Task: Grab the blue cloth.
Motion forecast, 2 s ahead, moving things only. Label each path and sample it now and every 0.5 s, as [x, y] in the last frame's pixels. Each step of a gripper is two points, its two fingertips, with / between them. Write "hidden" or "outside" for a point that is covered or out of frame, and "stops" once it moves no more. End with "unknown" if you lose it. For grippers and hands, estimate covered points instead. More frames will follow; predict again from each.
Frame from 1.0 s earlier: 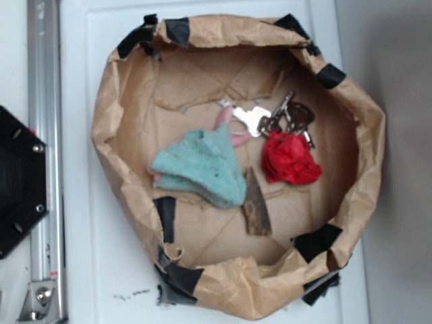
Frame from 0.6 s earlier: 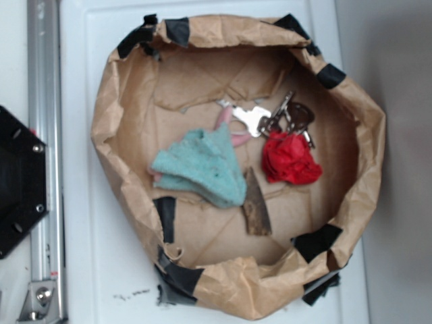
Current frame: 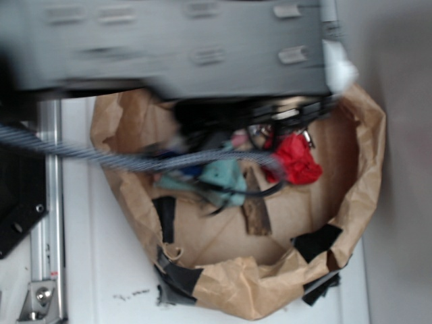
light blue cloth: [201, 167] [201, 167] [186, 179] [187, 170] [181, 130]
pink plush bunny: [198, 153] hidden hidden hidden [163, 134]
black robot gripper: [217, 44]/[217, 125] [219, 91]/[219, 168] [192, 134]/[191, 199] [200, 149]/[198, 176] [192, 112]/[192, 135]

